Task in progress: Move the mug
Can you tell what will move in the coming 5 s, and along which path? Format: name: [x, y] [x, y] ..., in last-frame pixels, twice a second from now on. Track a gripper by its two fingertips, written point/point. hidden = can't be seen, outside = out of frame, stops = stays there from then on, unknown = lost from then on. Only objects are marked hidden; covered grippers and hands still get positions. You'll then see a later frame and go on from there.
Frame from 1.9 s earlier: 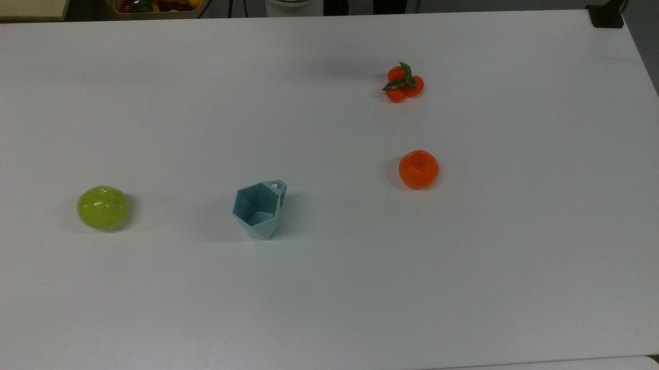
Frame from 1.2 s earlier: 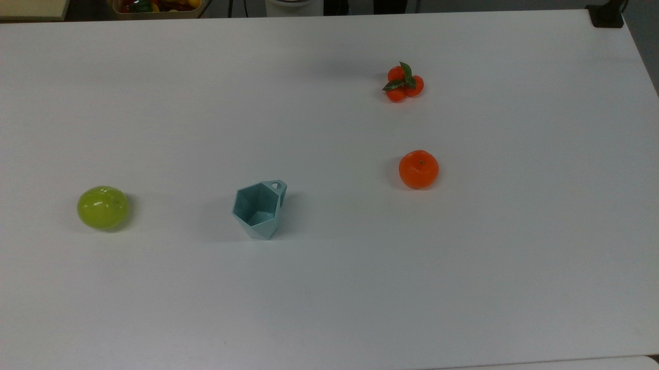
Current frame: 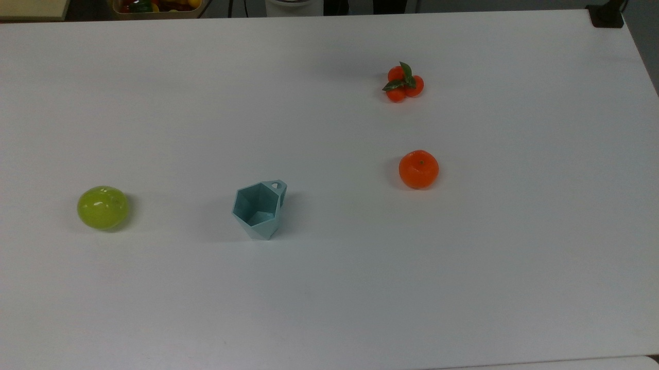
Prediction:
teal hexagonal mug: [259, 210] [259, 210] [259, 210] [259, 210] [259, 210] [259, 210] [254, 214] [251, 218] [248, 222] [241, 227] [235, 232]
gripper: outside [266, 47]/[314, 67] [268, 110]/[312, 130] [266, 155]/[307, 176] [261, 179]/[300, 199] [262, 190]/[290, 204] [265, 196]/[281, 204] [264, 199]/[278, 205] [261, 205]/[274, 211] [251, 207]/[264, 213] [247, 213]/[257, 218]

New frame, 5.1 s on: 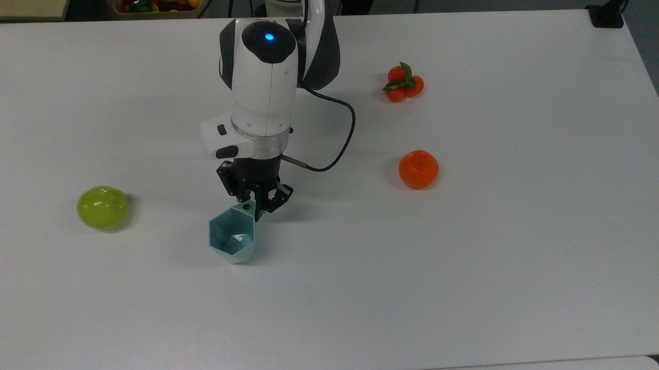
teal hexagonal mug: [234, 233] [227, 231] [215, 193] [232, 122] [252, 71] [258, 62] [256, 74] [255, 84] stops
gripper: [246, 213]/[257, 218] [240, 210]/[251, 215] [225, 177]/[236, 183] [242, 98]/[255, 101] [250, 44]/[263, 45] [255, 36]/[267, 36] [251, 60]/[261, 60] [252, 67]/[262, 67] [243, 62]/[270, 62] [230, 44]/[273, 45] outside

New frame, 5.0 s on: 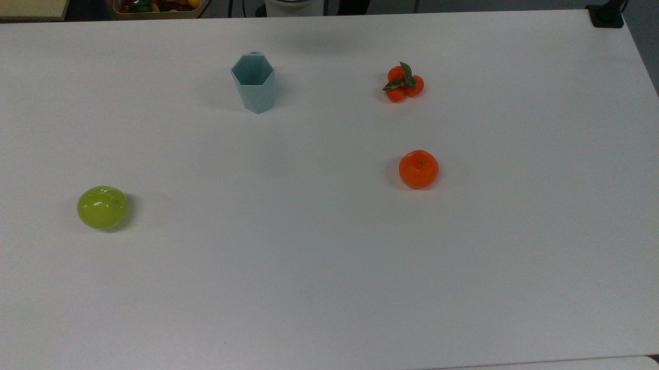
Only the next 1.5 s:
gripper: outside outside [228, 5]/[286, 4] [223, 5]/[281, 3]

